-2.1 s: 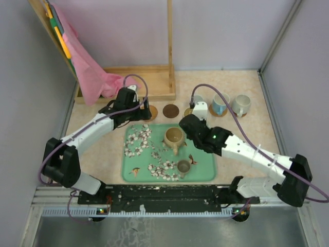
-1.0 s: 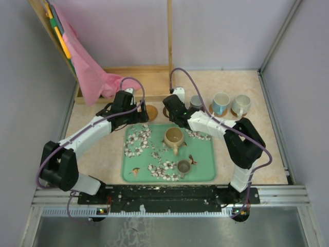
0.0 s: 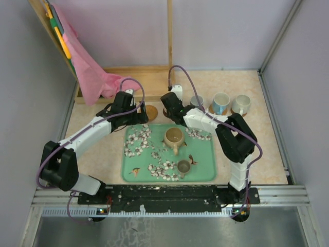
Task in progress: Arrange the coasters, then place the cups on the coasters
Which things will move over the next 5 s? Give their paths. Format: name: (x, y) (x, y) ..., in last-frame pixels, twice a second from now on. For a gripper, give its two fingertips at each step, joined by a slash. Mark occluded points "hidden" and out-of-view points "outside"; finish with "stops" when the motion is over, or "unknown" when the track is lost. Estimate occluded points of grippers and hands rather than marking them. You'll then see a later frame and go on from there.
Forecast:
robot's right gripper: (171, 110)/(173, 110) (172, 111)/(174, 111) (172, 112)/(174, 112) (171, 112)/(173, 112) (171, 112)/(173, 112) (171, 112)/(173, 112) (171, 112)/(173, 112) (170, 112)/(174, 112) (170, 112)/(175, 112) (168, 104)/(178, 104) (167, 107)/(183, 107)

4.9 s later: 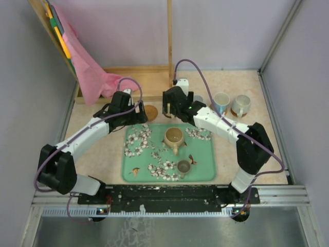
robot's left gripper: (131, 121)/(147, 119) (136, 122)/(152, 120) (152, 130)/(169, 130) (159, 141)/(178, 142) (166, 148)/(184, 149) (166, 147)/(184, 148) (168, 145)/(184, 146) (171, 147)/(182, 147) (170, 148)/(180, 148) (167, 150)/(176, 149) (170, 148)/(176, 148)
robot's right gripper: (166, 107)/(183, 107) (176, 106)/(194, 106) (191, 109)/(211, 109) (199, 112)/(219, 115) (205, 115)/(224, 118) (208, 118)/(227, 121) (208, 118)/(227, 121) (208, 118)/(228, 121) (209, 118)/(228, 121) (208, 119)/(227, 123) (208, 120)/(227, 124)

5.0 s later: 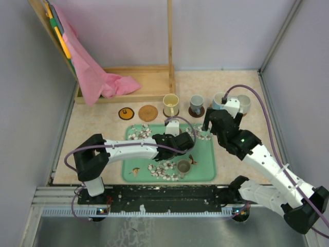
robot's left gripper: (171, 148)/(176, 148) (171, 148)/(175, 148) (170, 148)/(174, 148) (162, 141)/(166, 141) (143, 132)/(147, 131) (142, 123)/(145, 122) (145, 118)/(148, 117) stops

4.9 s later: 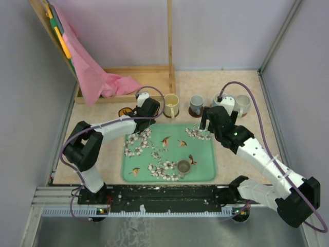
robot's left gripper: (145, 118)/(150, 117) (142, 120)/(151, 118) (141, 117)/(150, 115) (150, 131)/(160, 131) (157, 150)/(167, 151) (164, 169)/(174, 171) (171, 178)/(181, 181) (175, 176)/(185, 179) (176, 174)/(185, 177) (179, 173)/(185, 174) (181, 172)/(184, 173)
robot's right gripper: (205, 121)/(224, 123) (205, 121)/(224, 124) (206, 122)/(224, 125) (206, 121)/(225, 124) (207, 122)/(225, 125) (207, 124)/(226, 127) (209, 123)/(228, 126) stops

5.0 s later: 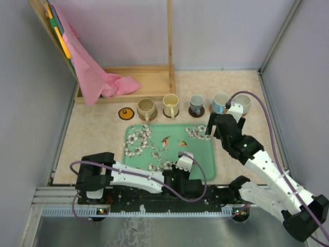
robot's left gripper: (181, 172)/(184, 173) (179, 172)/(182, 173) (165, 156)/(168, 157) (139, 137)/(142, 136) (128, 122)/(131, 122) (125, 118)/(127, 117) stops
robot's right gripper: (211, 125)/(229, 128) (211, 125)/(229, 128) (210, 125)/(228, 129) (206, 125)/(224, 128) stops

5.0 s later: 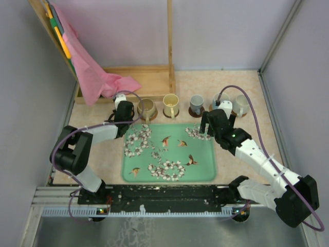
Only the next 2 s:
robot's left gripper: (125, 117)/(127, 117) (124, 119)/(128, 118) (122, 120)/(129, 118) (119, 119)/(134, 115) (124, 121)/(141, 118)

